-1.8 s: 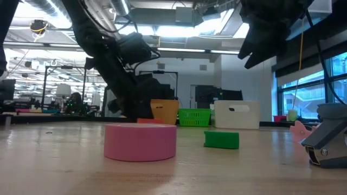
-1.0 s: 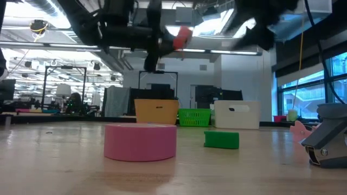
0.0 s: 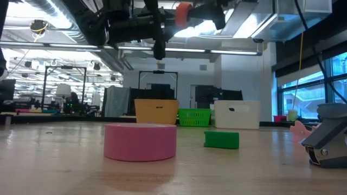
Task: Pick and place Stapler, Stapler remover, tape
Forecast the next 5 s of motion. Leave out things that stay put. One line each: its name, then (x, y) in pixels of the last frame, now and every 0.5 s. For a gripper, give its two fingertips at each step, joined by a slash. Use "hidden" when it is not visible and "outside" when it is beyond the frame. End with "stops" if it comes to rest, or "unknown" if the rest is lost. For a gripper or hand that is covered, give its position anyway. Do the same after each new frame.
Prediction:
small orange tape roll: (184, 15) (183, 15) (207, 44) (232, 74) (240, 94) (239, 108) (240, 113) stops
robot's left gripper: (189, 23)/(189, 20) (189, 21)/(189, 18) (190, 41)/(190, 26) (189, 42)/(189, 22) (189, 42)/(189, 22) (189, 42)/(189, 22) (189, 42)/(189, 22) (189, 42)/(189, 22) (189, 42)/(189, 22) (189, 42)/(186, 21) (177, 65)/(175, 43)
robot's right gripper: outside/(184, 13) (177, 6)/(178, 9) (235, 40)/(236, 40) (240, 72)/(241, 73) (239, 105)/(239, 105) (243, 118)/(244, 118) (245, 121)/(245, 121) (233, 101)/(239, 105) (242, 36)/(246, 51) outside/(245, 4) (247, 36)/(241, 63)

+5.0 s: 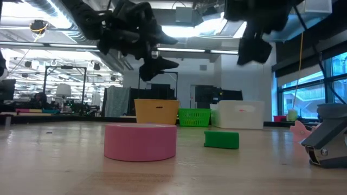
green stapler: (222, 140) (221, 140) (220, 140) (216, 120) (209, 88) (204, 77) (203, 96) (202, 116) hidden hidden hidden
robot's left gripper: (177, 65)/(175, 43) (165, 43)/(167, 28) (160, 41)/(163, 28) (159, 44)/(162, 31) (159, 44)/(162, 31) (161, 36)/(164, 22) (162, 27)/(164, 13) (162, 26)/(164, 12) (162, 26)/(164, 12) (162, 26)/(164, 12) (156, 21)/(157, 7)
robot's right gripper: (247, 36)/(241, 63) (239, 100)/(228, 117) (254, 119)/(236, 137) (226, 142)/(222, 148) (219, 119)/(219, 121) (206, 70)/(207, 73) (201, 88)/(202, 89) (200, 110)/(201, 111) (201, 116)/(202, 118) (193, 73)/(197, 79) (241, 47)/(248, 59)

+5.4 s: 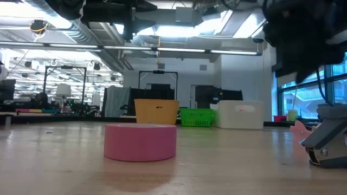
purple staple remover: hidden hidden hidden hidden hidden (323, 94) (256, 57) (197, 25) (195, 22) (193, 19) (191, 16)
robot's left gripper: (156, 22)/(157, 8) (156, 25)/(157, 11) (156, 25)/(157, 12) (156, 25)/(157, 12) (156, 25)/(157, 12) (155, 25)/(158, 12) (155, 25)/(158, 12) (158, 27)/(159, 11) (179, 19)/outside (186, 16)/outside (186, 13)/(185, 3)
robot's right gripper: (285, 72)/(296, 83) (316, 103)/(339, 109) outside outside outside (324, 79)/(324, 79) (227, 44)/(227, 44) (198, 25)/(198, 25) (195, 18)/(195, 18) stops

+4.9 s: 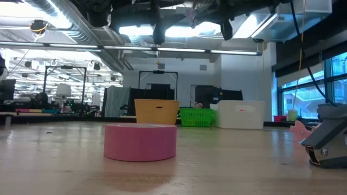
purple staple remover: (191, 16) (190, 16) (189, 15) (172, 39) (157, 94) hidden hidden hidden hidden hidden hidden
robot's left gripper: (186, 14)/(185, 1) (185, 9)/(185, 9) (185, 9)/(185, 9) (176, 32)/(176, 32) (154, 92)/(154, 92) (154, 110)/(154, 110) (157, 74)/(160, 68) (134, 18)/(132, 0) (105, 56)/(102, 40) (112, 95)/(108, 83) (118, 129)/(111, 116)
robot's right gripper: (196, 19)/(196, 19) (196, 18)/(196, 18) (195, 16)/(196, 20) (228, 30)/(235, 41) (241, 36)/(250, 44) (240, 41)/(249, 49) (248, 45)/(258, 55) (239, 2)/(242, 30) (232, 31)/(235, 56) (220, 47)/(228, 64) (221, 48)/(227, 64)

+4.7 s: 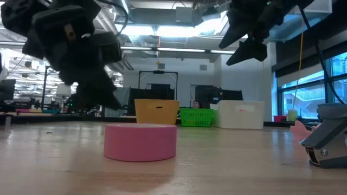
blue stapler: hidden hidden hidden hidden (177, 137) (179, 136) (179, 136) (179, 136) (173, 121) (181, 87) (190, 89)
robot's left gripper: (117, 105)/(113, 91) (123, 136)/(114, 122) (136, 132)/(130, 124) (151, 125)/(145, 117) (158, 142)/(155, 137) (162, 111)/(162, 110) (167, 125)/(157, 111) (181, 135)/(176, 118) (180, 136)/(179, 131) (200, 73)/(200, 71) (191, 87)/(192, 86)
robot's right gripper: (221, 48)/(227, 64) (221, 48)/(227, 64) (221, 48)/(228, 64) (221, 48)/(228, 64) (222, 49)/(229, 65) (224, 51)/(231, 67) (227, 52)/(233, 68) (229, 53)/(235, 69) (239, 61)/(245, 76) (233, 63)/(241, 75) (243, 44)/(255, 53)

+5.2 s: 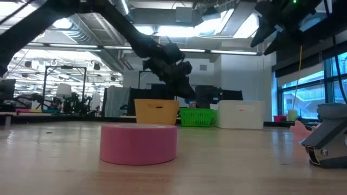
blue stapler: (190, 100) (190, 114) hidden hidden hidden hidden hidden hidden hidden hidden hidden
large pink tape roll: (138, 144) (138, 144) (138, 144) (138, 144) (138, 144) (138, 144) (138, 144) (138, 144) (144, 137) (175, 100) (194, 78)
robot's left gripper: (194, 98)/(195, 97) (189, 106)/(190, 105) (190, 105)/(194, 101) (185, 63)/(188, 49) (149, 41)/(149, 13) (128, 94)/(135, 63) (151, 143)/(165, 109) (128, 153)/(128, 131) (124, 155)/(118, 146) (148, 135)/(149, 133) (195, 69)/(196, 66)
robot's right gripper: (251, 47)/(263, 55) (253, 50)/(266, 56) (251, 48)/(264, 55) (252, 42)/(263, 55) (253, 32)/(264, 49) (255, 35)/(264, 51) (258, 37)/(263, 51) (261, 37)/(264, 51) (261, 38)/(264, 51) (261, 38)/(264, 51) (259, 35)/(262, 49)

